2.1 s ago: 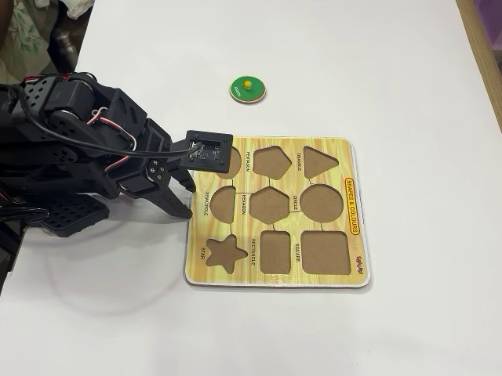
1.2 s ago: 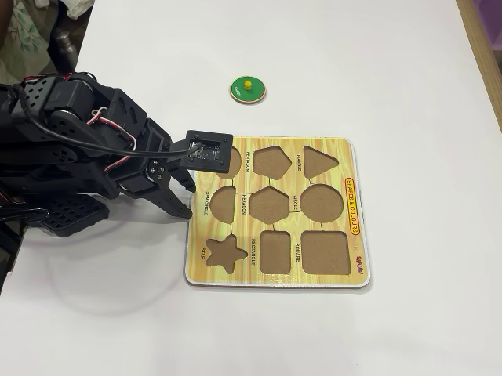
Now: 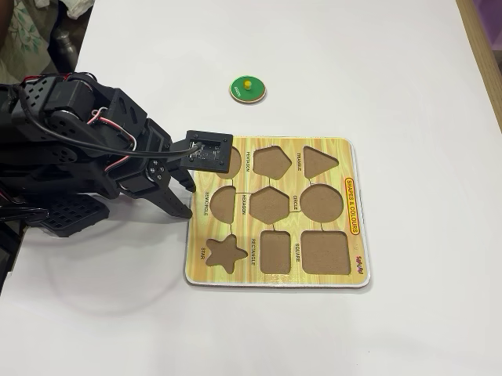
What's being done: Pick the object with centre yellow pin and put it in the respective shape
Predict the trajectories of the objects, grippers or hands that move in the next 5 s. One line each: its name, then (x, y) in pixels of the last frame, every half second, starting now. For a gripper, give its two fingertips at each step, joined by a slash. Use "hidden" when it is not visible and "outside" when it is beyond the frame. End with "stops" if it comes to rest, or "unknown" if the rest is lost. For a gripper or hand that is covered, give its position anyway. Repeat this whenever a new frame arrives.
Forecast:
black robot gripper: (190, 216)/(194, 190) (179, 215)/(183, 188) (185, 190)/(189, 162) (226, 138)/(220, 117) (254, 94)/(239, 76) (273, 82)/(257, 66) (265, 84)/(248, 70) (260, 90)/(243, 77) (261, 91)/(244, 79) (262, 92)/(245, 79) (257, 90)/(239, 78)

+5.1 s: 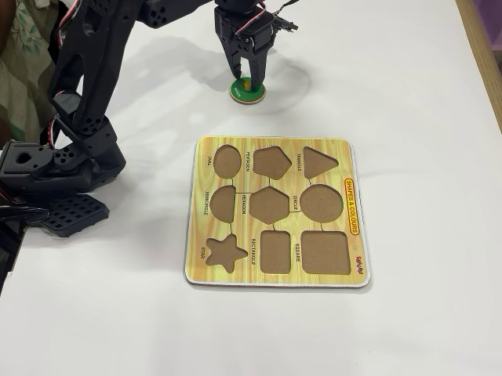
green round puzzle piece with yellow pin: (247, 90) (247, 90) (247, 90) (246, 90) (259, 93) (275, 96) (310, 143) (317, 185) (316, 189) (319, 188) (327, 193)
black robot gripper: (256, 90)/(238, 78) (256, 91)/(238, 79) (254, 92)/(238, 81) (250, 92)/(241, 86) (261, 95)/(255, 89) (277, 98)/(271, 92) (311, 146)/(309, 139) (315, 190)/(315, 181) (315, 194)/(316, 185) (318, 193)/(319, 183) (325, 197)/(326, 188)

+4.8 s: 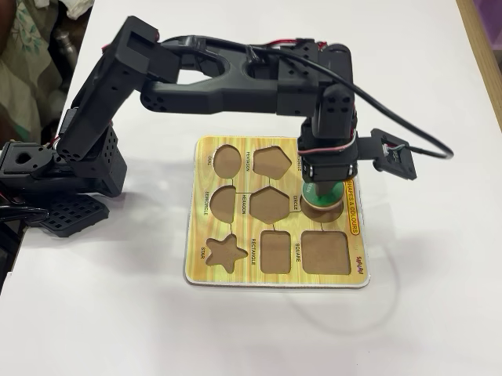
green round puzzle piece with yellow pin: (323, 193) (332, 194) (327, 204) (322, 207) (318, 207) (319, 204) stops
black robot gripper: (322, 196)/(322, 187) (329, 198)/(330, 190) (326, 209)/(327, 200) (323, 214)/(323, 204) (319, 214)/(319, 203) (320, 210)/(320, 200) (321, 208)/(321, 198) (323, 208)/(322, 197) (325, 207)/(324, 193) (336, 205)/(334, 185) (323, 191)/(321, 168)

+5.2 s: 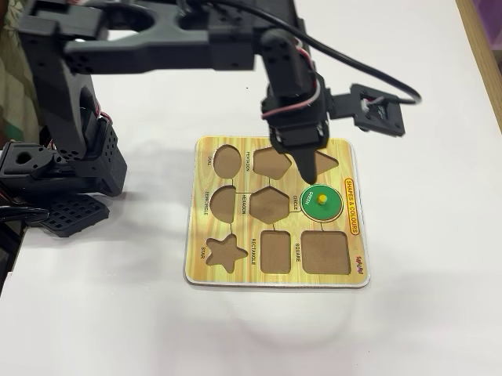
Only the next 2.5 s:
black robot gripper: (311, 183)/(311, 158) (272, 148)/(272, 117) (218, 142)/(220, 110) (212, 141)/(213, 110) (246, 173)/(246, 144) (208, 202)/(209, 173)

